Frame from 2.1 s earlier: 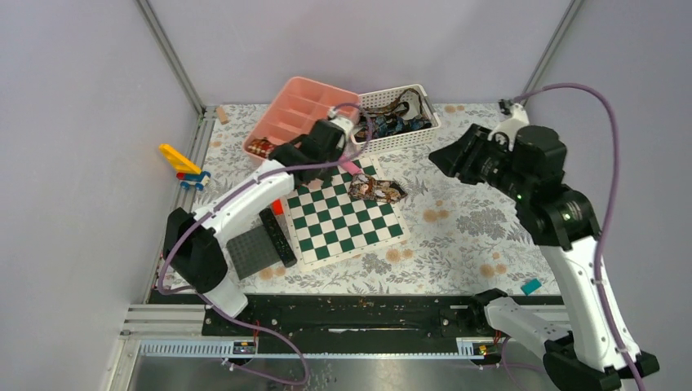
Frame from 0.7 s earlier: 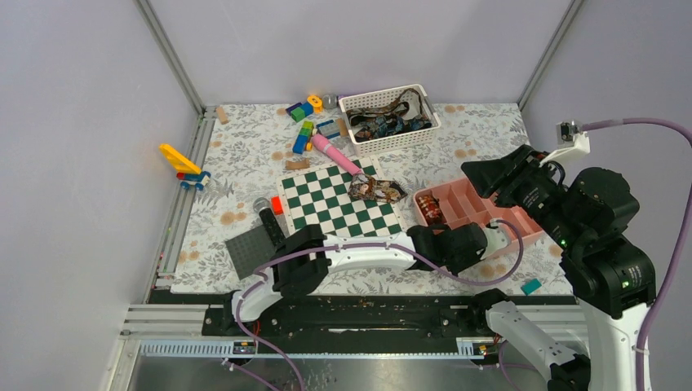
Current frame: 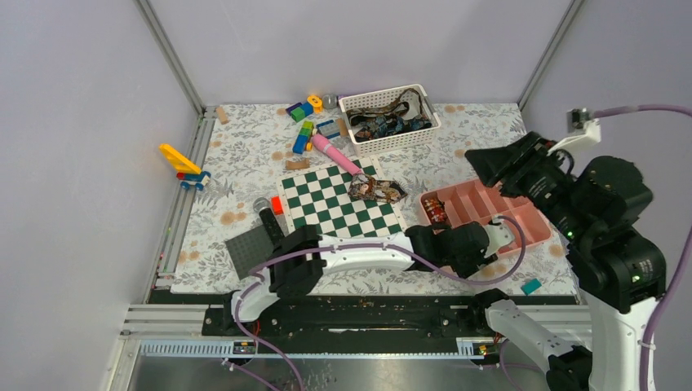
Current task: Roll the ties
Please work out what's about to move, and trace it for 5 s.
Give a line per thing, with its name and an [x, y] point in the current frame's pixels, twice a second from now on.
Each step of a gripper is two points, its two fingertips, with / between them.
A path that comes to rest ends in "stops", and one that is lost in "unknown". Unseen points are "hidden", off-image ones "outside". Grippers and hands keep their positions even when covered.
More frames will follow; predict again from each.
robot's left gripper: [468, 253]/[476, 266] [397, 216]/[409, 227] [318, 170]/[337, 170] [329, 173]/[345, 173] [339, 177]/[354, 178] [345, 180]/[358, 180] [348, 181]/[363, 181] [350, 183]/[367, 183] [354, 185]/[371, 184] [351, 178]/[369, 177] [338, 172]/[356, 170]
robot's right gripper: [467, 148]/[481, 152] [451, 123]/[465, 129] [390, 155]/[403, 161] [364, 180]/[372, 184] [366, 184]/[373, 187] [370, 185]/[376, 186] [375, 186]/[381, 188] [378, 189]/[384, 190] [381, 191]/[387, 193] [376, 185]/[383, 187] [367, 183]/[373, 185]

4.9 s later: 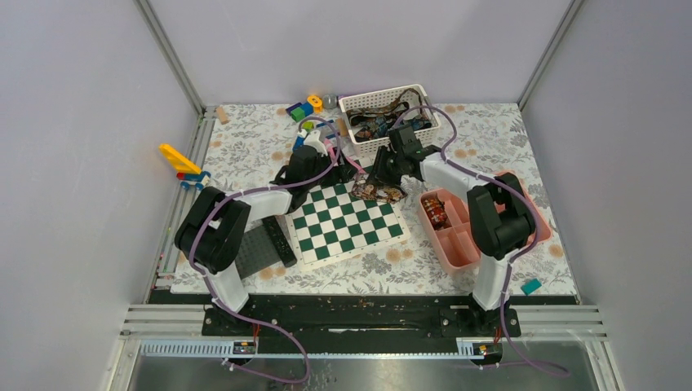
brown floral tie: [377, 189] [377, 190] [379, 191] [379, 191] [380, 191] [380, 191] [381, 191] [381, 191] [383, 190] [377, 177] [370, 164]
robot's left gripper: [339, 172]/[357, 169] [341, 174]/[359, 172] [349, 179]/[366, 177] [355, 181]/[372, 179] [358, 187]/[373, 186] [361, 189]/[376, 188] [365, 189]/[378, 188] [369, 188]/[378, 188] [369, 189]/[376, 188] [374, 169]/[382, 170] [365, 160]/[374, 163]
robot's right gripper: [367, 182]/[374, 184] [370, 184]/[375, 186] [374, 187]/[378, 188] [377, 190]/[381, 191] [379, 191]/[383, 192] [381, 191]/[385, 193] [381, 191]/[385, 193] [381, 192]/[386, 194] [391, 163]/[402, 168] [440, 190]/[455, 195] [460, 209]/[475, 210]

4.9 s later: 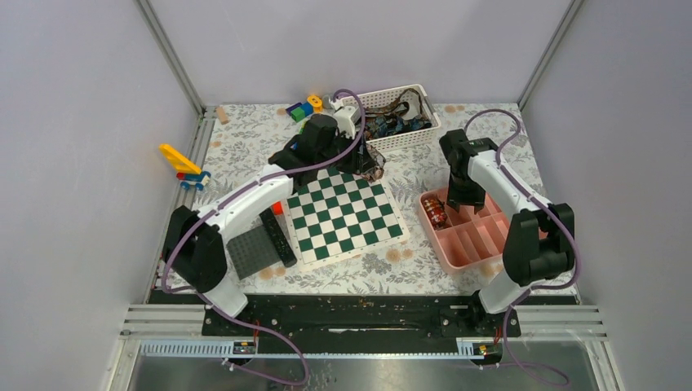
pink compartment tray: [484, 221] [484, 221] [462, 222] [451, 212] [427, 218] [409, 227] stops
brown floral tie: [371, 164] [364, 164] [357, 163] [350, 162] [339, 161] [332, 161] [357, 170] [396, 187] [413, 194] [412, 195] [404, 198]
rolled red patterned tie: [435, 212] [435, 212] [422, 195] [419, 174] [393, 183] [374, 195] stops
robot's left gripper: [366, 161]/[375, 163] [358, 160]/[367, 163] [352, 159]/[362, 162] [342, 158]/[353, 161] [334, 156]/[344, 159] [324, 156]/[335, 159] [347, 164]/[358, 167] [393, 182]/[403, 186] [412, 191]/[421, 194] [410, 189]/[419, 192] [399, 192]/[407, 195]
robot's right gripper: [460, 210]/[475, 211] [461, 209]/[472, 210] [450, 214]/[450, 214] [442, 199]/[442, 199] [426, 197]/[426, 197] [391, 203]/[403, 208] [433, 157]/[445, 165] [450, 169]/[462, 178] stops

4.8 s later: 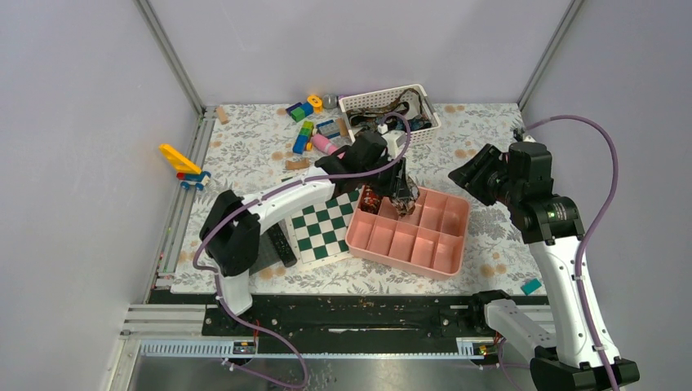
brown floral tie: [404, 198] [404, 200] [403, 202] [395, 202] stops
robot's left gripper: [401, 192]/[410, 194] [392, 191]/[401, 194] [388, 194]/[397, 197] [385, 197]/[395, 200] [387, 200]/[396, 203] [384, 199]/[399, 204] [382, 196]/[400, 202] [379, 193]/[399, 200] [383, 188]/[394, 192] [385, 194]/[391, 196] [387, 201]/[392, 203]

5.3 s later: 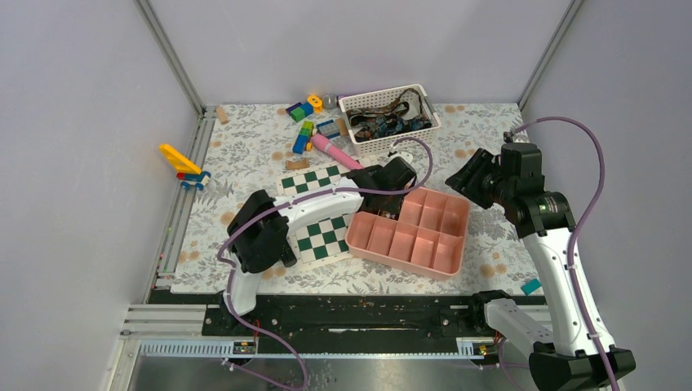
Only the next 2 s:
robot's left gripper: [388, 203]/[393, 205] [390, 200]/[396, 202] [391, 197]/[397, 199] [365, 165]/[389, 171] [261, 166]/[296, 161]

